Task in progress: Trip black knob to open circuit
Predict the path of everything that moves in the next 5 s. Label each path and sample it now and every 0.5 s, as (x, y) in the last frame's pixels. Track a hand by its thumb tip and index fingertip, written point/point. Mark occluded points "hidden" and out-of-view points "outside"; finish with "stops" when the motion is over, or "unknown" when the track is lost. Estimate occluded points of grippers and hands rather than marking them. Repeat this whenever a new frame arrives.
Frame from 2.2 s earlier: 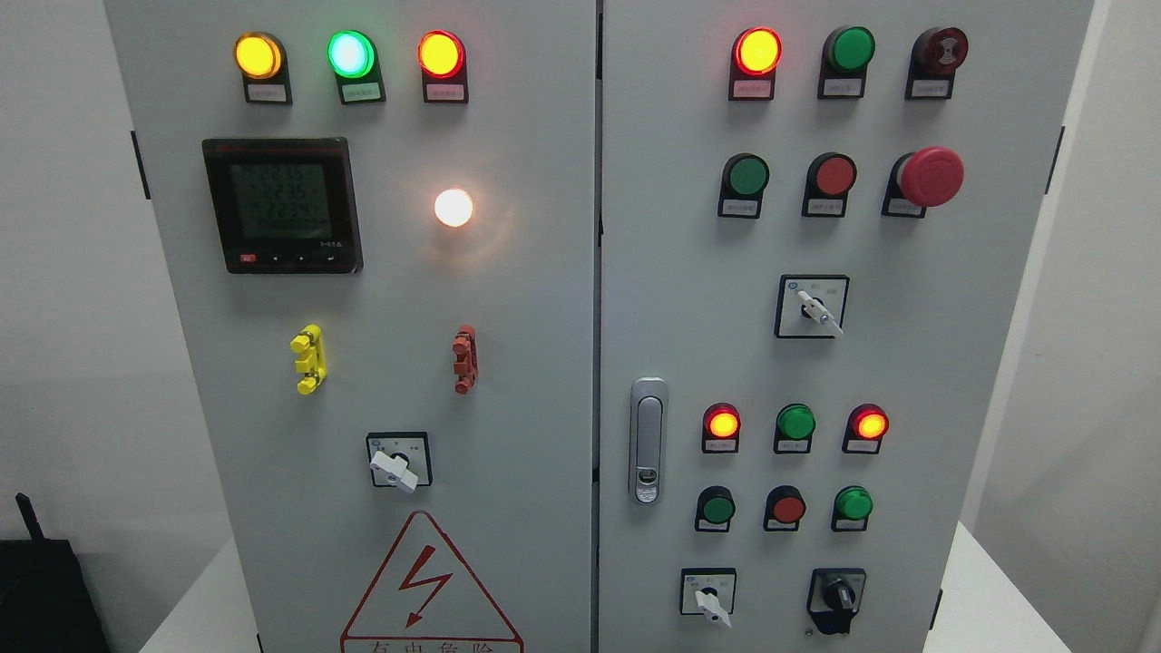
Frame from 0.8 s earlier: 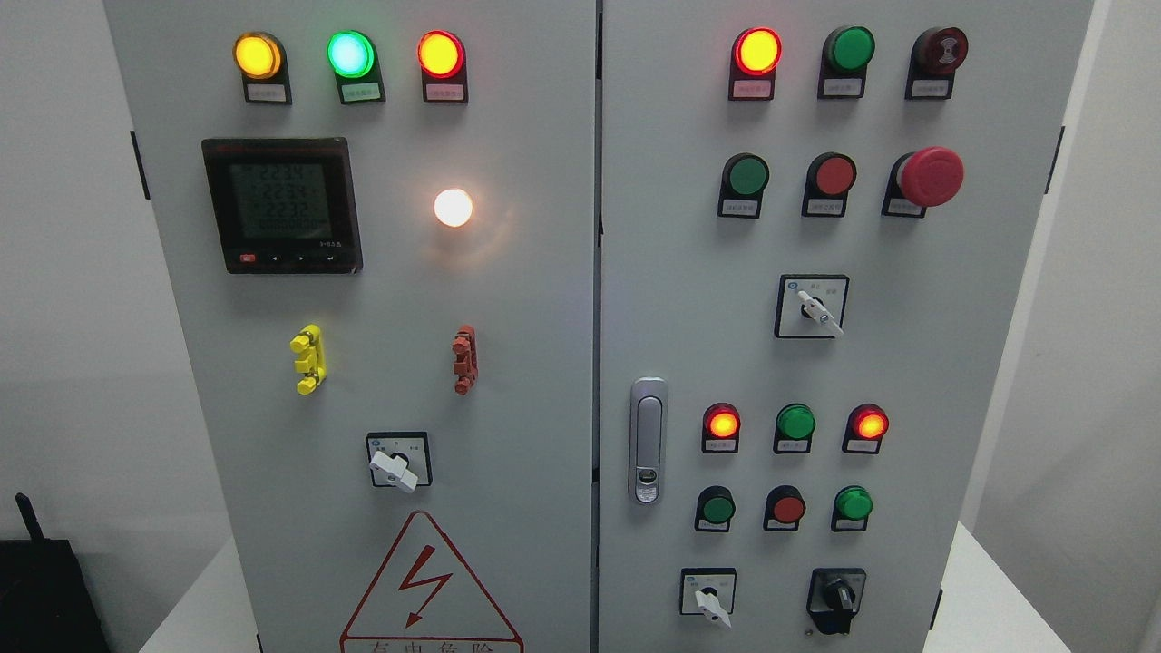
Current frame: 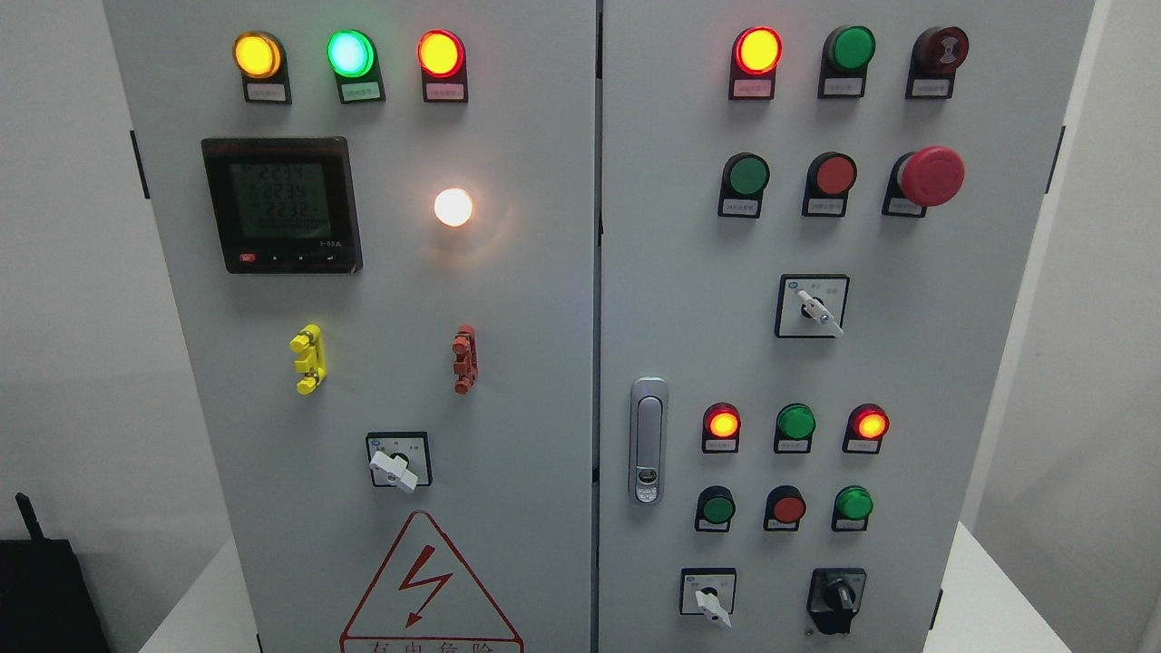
right robot hand: outside (860, 651)/(876, 633) (856, 651)/(872, 627) (847, 651)/(862, 622) (841, 651)/(855, 622) (841, 651)/(855, 622) (842, 651)/(856, 622) (842, 651)/(856, 622) (842, 651)/(856, 622) (839, 651)/(853, 621) (832, 651)/(846, 620)

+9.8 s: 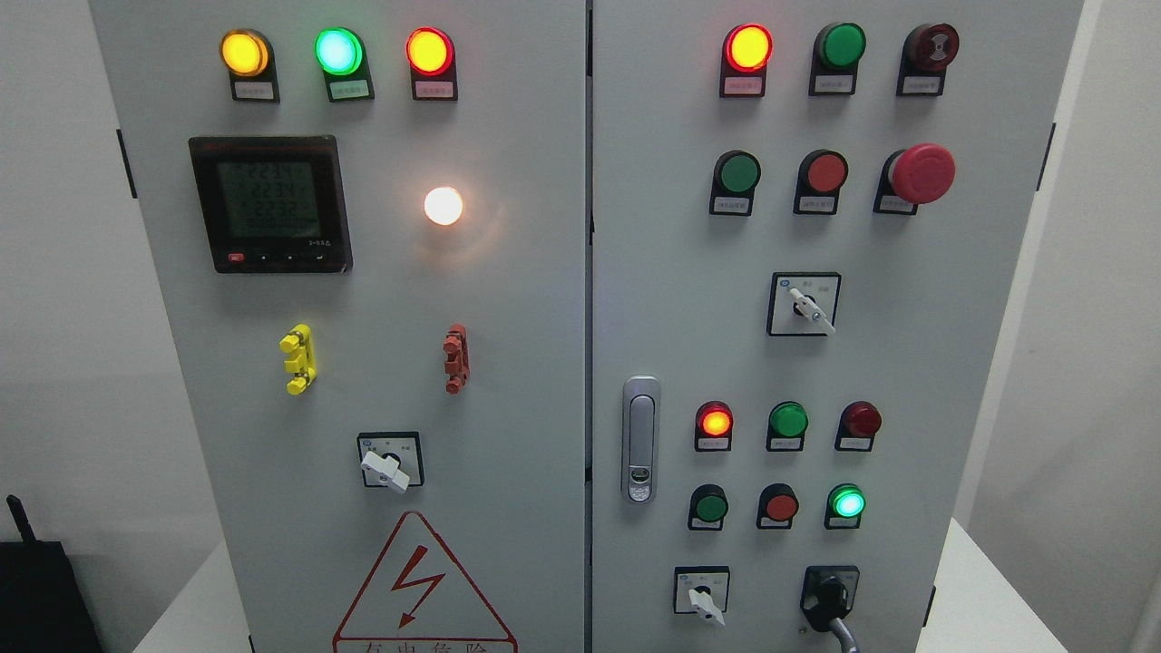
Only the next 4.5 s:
right robot hand: (820, 651)/(835, 619) (823, 651)/(837, 619) (832, 651)/(845, 617) (842, 651)/(853, 617) (848, 651)/(859, 618) outside outside outside outside outside

